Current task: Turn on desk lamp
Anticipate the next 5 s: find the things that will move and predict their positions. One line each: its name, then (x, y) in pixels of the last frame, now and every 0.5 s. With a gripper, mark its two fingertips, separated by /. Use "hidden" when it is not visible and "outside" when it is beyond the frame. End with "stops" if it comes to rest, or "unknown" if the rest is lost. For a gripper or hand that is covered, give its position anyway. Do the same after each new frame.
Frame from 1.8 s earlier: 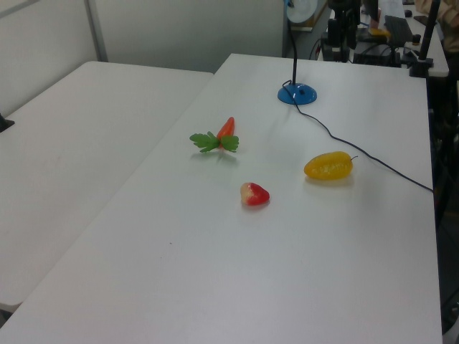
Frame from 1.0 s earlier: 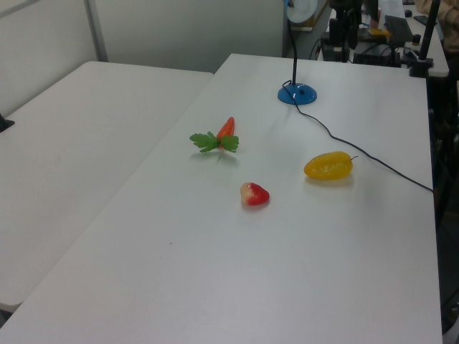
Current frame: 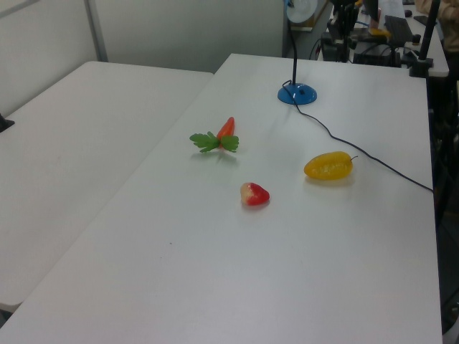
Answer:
gripper: (343, 50)/(341, 52) (339, 50)/(338, 51) (331, 59)/(330, 59) (327, 58)/(327, 58) (324, 57)/(324, 57) (317, 61)/(317, 61) (315, 62)/(314, 62) (311, 68)/(311, 68) (310, 78)/(309, 78) (305, 79)/(305, 79) (303, 84)/(303, 84)

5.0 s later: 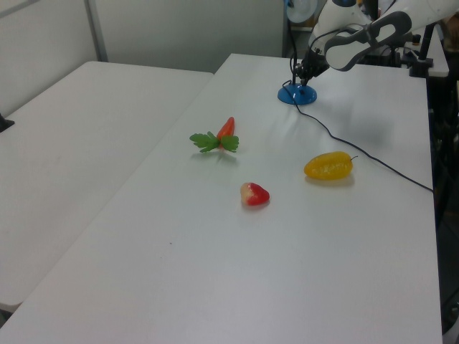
gripper: (303, 84)/(303, 84) (303, 87)/(303, 87) (301, 86)/(301, 86) (302, 88)/(301, 88) (302, 88)/(301, 88) (301, 88)/(301, 88) (301, 88)/(301, 88) (300, 87)/(300, 87) (292, 85)/(292, 85) (295, 86)/(295, 86) (318, 75)/(317, 75)

